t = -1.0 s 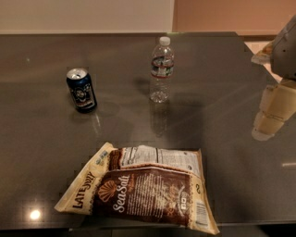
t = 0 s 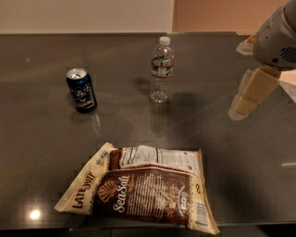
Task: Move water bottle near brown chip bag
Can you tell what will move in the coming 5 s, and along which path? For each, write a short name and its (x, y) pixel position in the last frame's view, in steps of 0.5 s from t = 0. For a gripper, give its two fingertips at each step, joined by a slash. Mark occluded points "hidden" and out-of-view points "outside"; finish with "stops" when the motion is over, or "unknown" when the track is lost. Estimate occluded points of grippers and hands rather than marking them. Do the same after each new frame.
clear plastic water bottle: (162, 71) (162, 71) (162, 71) (162, 71) (162, 71) (162, 71) (162, 71) (162, 71) (162, 70) (164, 71) (166, 79)
robot gripper: (235, 116)/(239, 49) (216, 101)/(228, 44) (198, 91)/(216, 42) (184, 85)/(204, 41) (173, 80)/(195, 41) (165, 77)/(187, 40) (158, 74)/(178, 41) (154, 70)/(170, 45) (154, 64)/(163, 51) (157, 65)/(166, 51) (159, 73)/(167, 57)

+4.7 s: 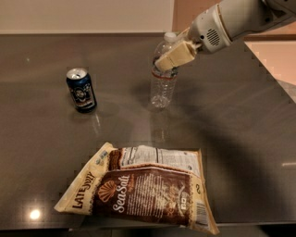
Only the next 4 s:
clear plastic water bottle: (165, 72) (166, 82) (167, 92) (162, 99) (155, 107) (150, 114) (148, 119) stops
brown chip bag: (142, 187) (142, 187) (142, 187) (142, 187) (142, 187) (142, 188) (142, 192) stops
robot gripper: (158, 65)/(166, 50) (159, 77)/(167, 60) (160, 89)/(168, 70) (155, 98)/(162, 78) (149, 107)/(156, 85) (144, 114)/(151, 92) (142, 120)/(149, 97) (143, 127)/(148, 93) (152, 144)/(147, 75)

